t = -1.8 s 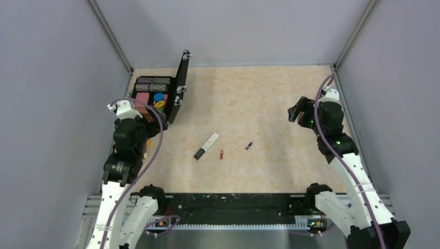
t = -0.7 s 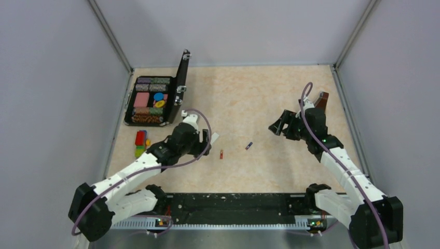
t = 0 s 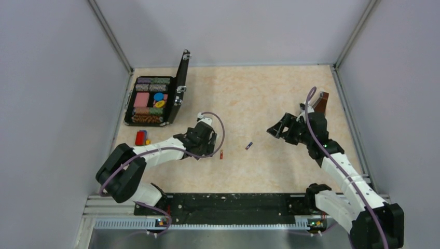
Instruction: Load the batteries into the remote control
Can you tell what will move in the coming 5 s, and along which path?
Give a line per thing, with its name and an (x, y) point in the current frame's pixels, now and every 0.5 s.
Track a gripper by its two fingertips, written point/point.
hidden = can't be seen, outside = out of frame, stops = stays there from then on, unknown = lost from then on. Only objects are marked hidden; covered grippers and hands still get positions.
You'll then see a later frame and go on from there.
white remote control: hidden (206, 147) (218, 141) (236, 133) (244, 127) (244, 125) (246, 125) (242, 122) (235, 118) (235, 119) (238, 125)
white battery cover: hidden hidden hidden (238, 133) (245, 127) (245, 125) (246, 125) (242, 122) (235, 118) (235, 119) (238, 125)
robot's left gripper: (194, 147)/(210, 150) (201, 146)/(210, 148) (210, 142)/(215, 143) (238, 133)/(242, 134) (247, 127)/(249, 128) (238, 121)/(245, 126) (237, 124)/(246, 133) (238, 125)/(242, 128) (223, 117)/(227, 116) (230, 122)/(232, 120) (230, 126)/(232, 125)
robot's right gripper: (268, 130)/(279, 134) (266, 132)/(277, 137) (262, 134)/(273, 137) (242, 124)/(250, 122) (244, 112)/(246, 113) (247, 112)/(248, 116) (251, 114)/(251, 121) (250, 112)/(250, 129) (253, 113)/(261, 116) (245, 125)/(249, 101) (241, 138)/(241, 116)

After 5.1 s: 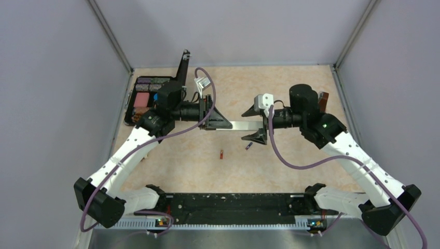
white remote control: (238, 125) (237, 125) (236, 123) (234, 127) (233, 127) (232, 124) (230, 123) stops
white battery cover: (238, 125) (237, 125) (236, 123) (234, 127) (233, 126) (232, 123) (230, 122) stops
robot's left gripper: (230, 127)/(232, 125) (230, 127)/(231, 125) (219, 113)/(226, 119) (213, 109)/(219, 126) (219, 111)/(220, 125) (221, 115)/(222, 127) (222, 116)/(224, 126) stops
robot's right gripper: (241, 137)/(241, 117) (242, 130)/(242, 123) (240, 125)/(241, 118) (239, 133)/(238, 128) (237, 132)/(236, 127) (236, 128)/(235, 122) (234, 128)/(234, 122) (231, 126)/(231, 120) stops

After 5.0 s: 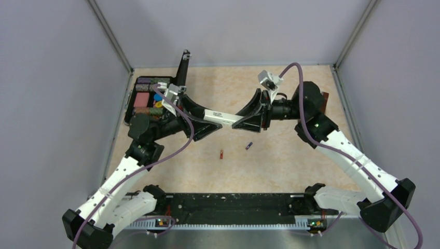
white remote control: (229, 120) (228, 120) (229, 120) (225, 131) (223, 128) (222, 124) (222, 126) (223, 127) stops
white battery cover: (229, 119) (228, 119) (229, 119) (225, 130) (223, 128) (222, 124) (222, 126) (223, 127) stops
robot's left gripper: (220, 114)/(221, 124) (221, 116)/(221, 122) (221, 116)/(222, 122) (215, 127)/(215, 136) (214, 124)/(215, 134) (212, 119)/(214, 128) (213, 123)/(215, 132) stops
robot's right gripper: (232, 125)/(231, 119) (231, 125)/(231, 120) (231, 127)/(231, 118) (234, 128)/(235, 118) (232, 119)/(230, 119) (229, 121)/(227, 122) (231, 126)/(229, 126) (228, 126)/(227, 128) (229, 128)/(230, 129) (231, 128)/(231, 128) (234, 129)/(235, 131)

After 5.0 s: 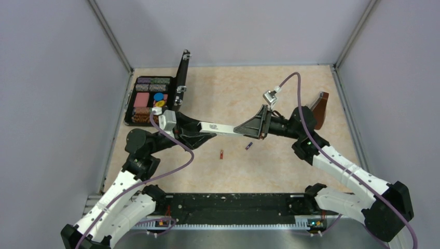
white remote control: (223, 130) (223, 131) (222, 131) (220, 132) (216, 134) (213, 137) (214, 136) (216, 137) (224, 145) (224, 146) (222, 143)
white battery cover: (224, 129) (224, 130) (225, 131) (225, 129) (221, 121) (243, 121) (259, 138) stops
robot's left gripper: (214, 124)/(216, 132) (214, 125)/(216, 132) (215, 126)/(217, 133) (214, 126)/(217, 133) (213, 129)/(216, 135) (210, 134)/(214, 139) (211, 132)/(214, 137) (211, 132)/(215, 137) (220, 138)/(220, 146) (220, 140)/(220, 148) (219, 135)/(219, 145)
robot's right gripper: (234, 129)/(235, 131) (237, 130)/(238, 132) (237, 132)/(238, 133) (239, 132)/(239, 133) (242, 117)/(242, 117) (258, 120)/(258, 120) (273, 139)/(274, 141) (265, 132)/(273, 136) (244, 148)/(246, 133) (233, 164)/(230, 145) (226, 155)/(227, 149)

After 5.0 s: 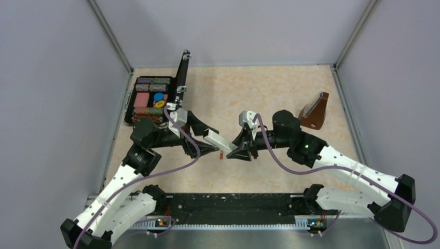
white remote control: (222, 143) (221, 123) (215, 114) (212, 115) (203, 115) (194, 116) (191, 122) (191, 130) (190, 138) (193, 141) (203, 135)
blue-purple battery: hidden hidden (249, 146) (249, 146) (249, 146) (249, 146) (249, 146) (249, 146) (249, 146) (250, 146) (249, 124)
robot's left gripper: (218, 132)/(219, 147) (212, 113)/(221, 119) (207, 112)/(216, 110) (208, 112)/(214, 109) (212, 114)/(215, 113) (194, 111)/(198, 110) (182, 118)/(187, 117) (188, 131)/(192, 131) (189, 133)/(193, 133) (192, 135)/(196, 135) (205, 127)/(207, 130)
robot's right gripper: (226, 155)/(227, 149) (222, 138)/(225, 133) (216, 128)/(220, 124) (213, 129)/(217, 125) (212, 132)/(216, 128) (223, 132)/(236, 123) (247, 138)/(256, 139) (248, 142)/(258, 144) (247, 144)/(253, 145) (251, 143)/(252, 144) (250, 117)/(251, 117)

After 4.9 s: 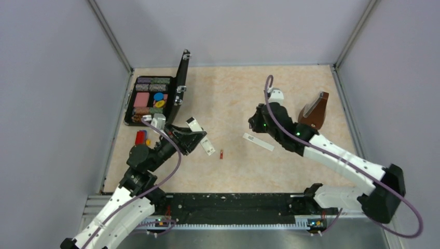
white remote control: (201, 136) (216, 128) (217, 118) (214, 118) (214, 118) (214, 118) (214, 119) (214, 119) (212, 116) stops
blue-purple battery: (250, 125) (239, 124) (228, 128) (223, 130) (222, 130) (222, 130) hidden hidden (219, 125) stops
robot's left gripper: (203, 129)/(206, 131) (219, 121)/(221, 123) (219, 111)/(220, 111) (217, 111)/(218, 111) (217, 112)/(218, 111) (217, 112)/(218, 111) (218, 113)/(218, 112) (217, 112)/(218, 111) (215, 109)/(216, 109) stops
robot's right gripper: (250, 120)/(251, 120) (237, 118)/(237, 118) (227, 121)/(227, 121) (220, 124)/(221, 123) (218, 123)/(219, 123) (219, 125)/(219, 124) (218, 127)/(220, 125) (216, 127)/(227, 117) (223, 123)/(241, 122) (214, 121)/(226, 129) (212, 118)/(222, 127)

